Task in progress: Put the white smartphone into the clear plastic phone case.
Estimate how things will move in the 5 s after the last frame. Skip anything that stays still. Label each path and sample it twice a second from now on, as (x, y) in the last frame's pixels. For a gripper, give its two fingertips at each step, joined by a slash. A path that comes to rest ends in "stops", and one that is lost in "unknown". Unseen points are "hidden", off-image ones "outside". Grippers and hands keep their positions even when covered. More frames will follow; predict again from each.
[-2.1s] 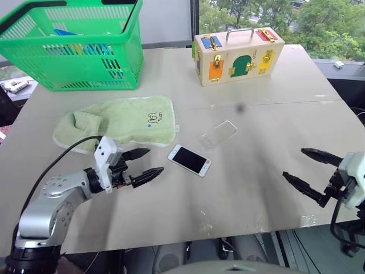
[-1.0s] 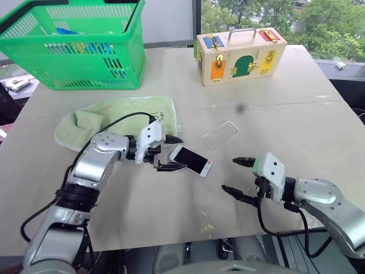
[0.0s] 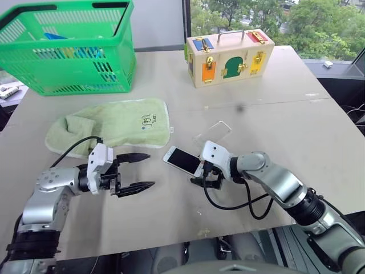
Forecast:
white smartphone: (185, 162) (222, 170) (275, 175) (254, 160) (246, 156) (232, 151) (236, 150) (247, 155) (265, 172) (261, 173) (261, 173)
clear plastic phone case: (212, 135) (224, 136) (220, 135) (218, 135) (213, 134) (211, 133) (216, 132) (222, 133) (224, 133) (218, 132) (208, 133)
left gripper: (151, 156)/(155, 183) (157, 151)/(163, 176) (168, 147)/(174, 172) (175, 146)/(180, 171) (175, 149)/(181, 174) (172, 152)/(179, 177) (170, 152)/(178, 177) (175, 148)/(183, 172) (199, 139)/(207, 161) (221, 131)/(228, 144) (211, 140)/(212, 142)
right gripper: (200, 160)/(190, 180) (236, 167)/(227, 187) (287, 178)/(271, 191) (262, 169)/(244, 175) (255, 170)/(241, 187) (218, 156)/(213, 177) (233, 138)/(230, 160) (244, 146)/(241, 164) (265, 161)/(257, 179) (268, 155)/(253, 180) (267, 162)/(251, 187)

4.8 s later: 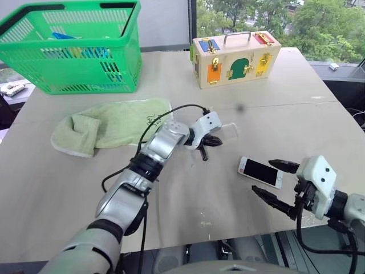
clear plastic phone case: (218, 134) (193, 132) (200, 134) (205, 135) (193, 133) (200, 136) (211, 141) (212, 142) (212, 131) (211, 133) (209, 135)
left gripper: (221, 141)/(222, 143) (195, 138)/(196, 139) (194, 130)/(200, 141) (197, 138)/(194, 155) (196, 146)/(194, 152) (204, 139)/(204, 150) (211, 134)/(207, 154) (212, 145)/(204, 160) (215, 139)/(215, 141) stops
right gripper: (268, 162)/(252, 187) (266, 163)/(250, 188) (261, 166)/(245, 193) (260, 167)/(244, 195) (263, 152)/(242, 182) (261, 149)/(240, 179) (260, 153)/(239, 181) (267, 162)/(245, 189) (264, 162)/(242, 190) (268, 163)/(245, 191) (272, 165)/(249, 191)

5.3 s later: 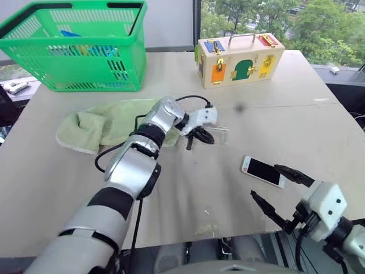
white smartphone: (263, 172) (263, 172) (263, 172) (263, 172) (259, 169) (255, 166) (252, 164) (249, 163) (232, 158) (207, 153) (198, 159)
clear plastic phone case: (208, 136) (202, 141) (196, 152) (192, 160) (192, 160) (192, 161) (191, 161) (189, 160) stops
left gripper: (214, 141)/(214, 143) (202, 143)/(203, 151) (187, 152)/(191, 169) (173, 163)/(178, 188) (170, 161)/(177, 185) (168, 159)/(177, 181) (164, 156)/(173, 178) (158, 153)/(164, 177) (152, 151)/(156, 176) (150, 151)/(155, 174) (149, 156)/(155, 179)
right gripper: (274, 166)/(251, 191) (274, 164)/(254, 188) (273, 164)/(259, 187) (271, 164)/(262, 184) (257, 157)/(249, 176) (242, 150)/(236, 168) (242, 150)/(235, 168) (253, 157)/(243, 173) (236, 150)/(231, 168) (211, 144)/(209, 164) (203, 148)/(202, 168)

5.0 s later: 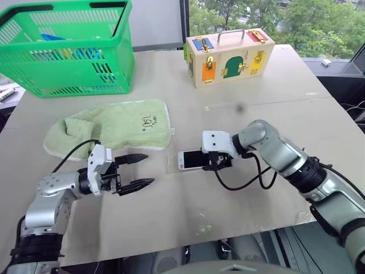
white smartphone: (198, 159) (195, 160) (194, 160) (194, 160) (195, 161) (195, 161) (196, 160) (195, 159) (188, 160) stops
left gripper: (149, 156)/(155, 179) (150, 154)/(157, 177) (152, 153)/(159, 176) (153, 156)/(161, 178) (154, 158)/(162, 181) (156, 160)/(162, 177) (160, 168)/(161, 171) (164, 167)/(165, 169) (166, 166)/(167, 168) (164, 164)/(165, 167) (176, 165)/(177, 167)
right gripper: (203, 148)/(202, 168) (199, 147)/(199, 172) (194, 145)/(194, 169) (185, 151)/(184, 161) (178, 163)/(177, 166) (192, 161)/(191, 164) (221, 152)/(220, 154) (221, 152)/(220, 155) (208, 155)/(208, 157) (222, 151)/(222, 153) (211, 148)/(211, 150)

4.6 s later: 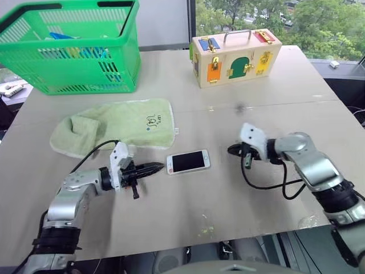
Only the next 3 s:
left gripper: (164, 164)/(164, 166) (179, 166)/(180, 167) (179, 167)/(180, 168) (179, 169)/(179, 171) (178, 171)/(179, 173) (172, 156)/(177, 162) (166, 141)/(174, 150)
right gripper: (228, 149)/(228, 151) (207, 148)/(206, 150) (203, 151)/(202, 154) (199, 156)/(199, 158) (201, 168)/(201, 170) (214, 153)/(210, 163) (227, 138)/(218, 156)

